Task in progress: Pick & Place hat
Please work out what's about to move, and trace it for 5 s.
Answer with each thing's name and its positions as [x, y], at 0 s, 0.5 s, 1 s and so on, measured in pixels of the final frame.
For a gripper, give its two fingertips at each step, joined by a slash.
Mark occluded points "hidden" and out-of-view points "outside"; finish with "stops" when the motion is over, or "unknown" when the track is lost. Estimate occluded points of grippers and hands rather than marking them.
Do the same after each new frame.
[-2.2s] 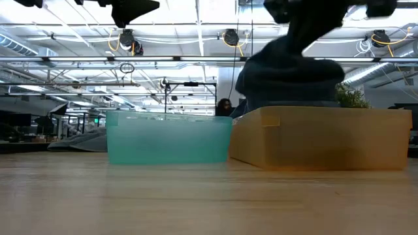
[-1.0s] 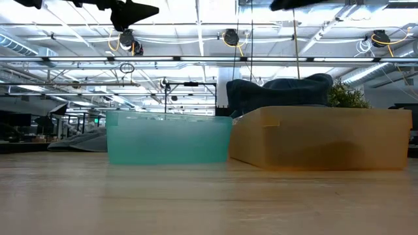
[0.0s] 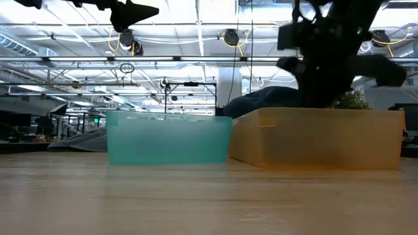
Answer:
teal plastic bin: [168, 138] [168, 138] [168, 138] [168, 138] [165, 137] [88, 136] [80, 135] [83, 135] [89, 135] [95, 135] [95, 135]
robot's left gripper: [159, 8]/outside [160, 9]/outside [172, 21]/outside [157, 98]/[164, 82] [142, 147]/[142, 149] [65, 160]/[36, 154] [69, 137]/[54, 146] [144, 121]/[151, 132] [187, 112]/[190, 117] [142, 121]/[145, 132] [116, 116]/[122, 132]
robot's right gripper: [298, 133]/[298, 133] [308, 10]/[308, 10] outside outside outside outside outside outside outside outside outside

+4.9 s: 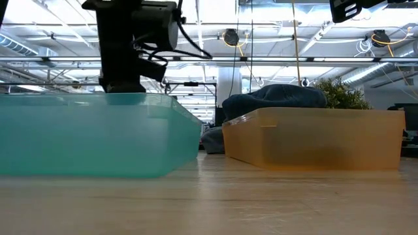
gray cap: hidden hidden hidden hidden hidden hidden hidden hidden [130, 67] [151, 18] [155, 4]
robot's left gripper: [121, 117]/[125, 133] [105, 83]/[113, 102] [87, 107]/[97, 121] [94, 124]/[114, 127] [76, 129]/[94, 136] [83, 133]/[98, 139] [96, 138]/[99, 139] [102, 118]/[102, 118] [130, 55]/[130, 55] outside outside
robot's right gripper: outside outside outside [345, 2]/[345, 2] outside outside outside outside outside outside outside

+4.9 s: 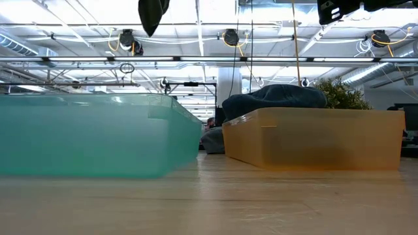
gray cap: [153, 5] [159, 1] [161, 1] [162, 1] [160, 1] [159, 2] [159, 3] [159, 4] [154, 10] [142, 37] [131, 65]
robot's left gripper: outside outside outside outside outside outside outside outside outside [131, 22]/[130, 22] [120, 57]/[119, 57]
robot's right gripper: outside outside [314, 17]/[314, 17] [323, 30]/[323, 30] [323, 36]/[323, 36] [322, 37]/[322, 37] [317, 62]/[317, 62] [314, 72]/[314, 72] stops

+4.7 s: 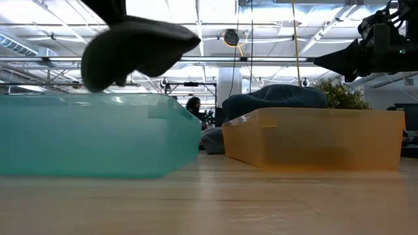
gray cap: [136, 52] [127, 74] [118, 95] [114, 113] [111, 131] [103, 149] [103, 153] stops
robot's left gripper: [126, 36]/[126, 36] [112, 65]/[112, 65] [108, 73]/[107, 73] [109, 107]/[108, 107] [123, 111]/[122, 111] [125, 111]/[119, 111] [147, 88]/[140, 91] [148, 51]/[152, 51] [137, 99]/[146, 100] [131, 114]/[136, 117] [146, 115]/[149, 118]

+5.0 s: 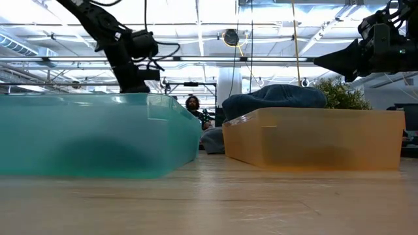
robot's left gripper: [146, 115]/[149, 118] [145, 126]/[144, 131] [145, 119]/[139, 127] [159, 118]/[152, 126] [159, 121]/[153, 129] [157, 130]/[152, 137] [157, 130]/[154, 135] [153, 134]/[153, 134] stops

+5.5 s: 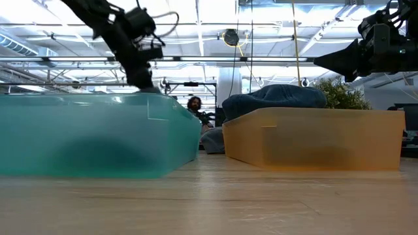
gray cap: [159, 109] [158, 74] [157, 60] [144, 40] [122, 16] [105, 18] [114, 44] [141, 68] [143, 74] [145, 86] [144, 102]
robot's left gripper: [158, 98]/[158, 98] [159, 61]/[159, 61] [162, 41]/[162, 41] [156, 22]/[155, 22] outside outside [127, 9]/[125, 10] [162, 34]/[157, 34] [177, 31]/[169, 29] [192, 47]/[175, 43] [182, 4]/outside

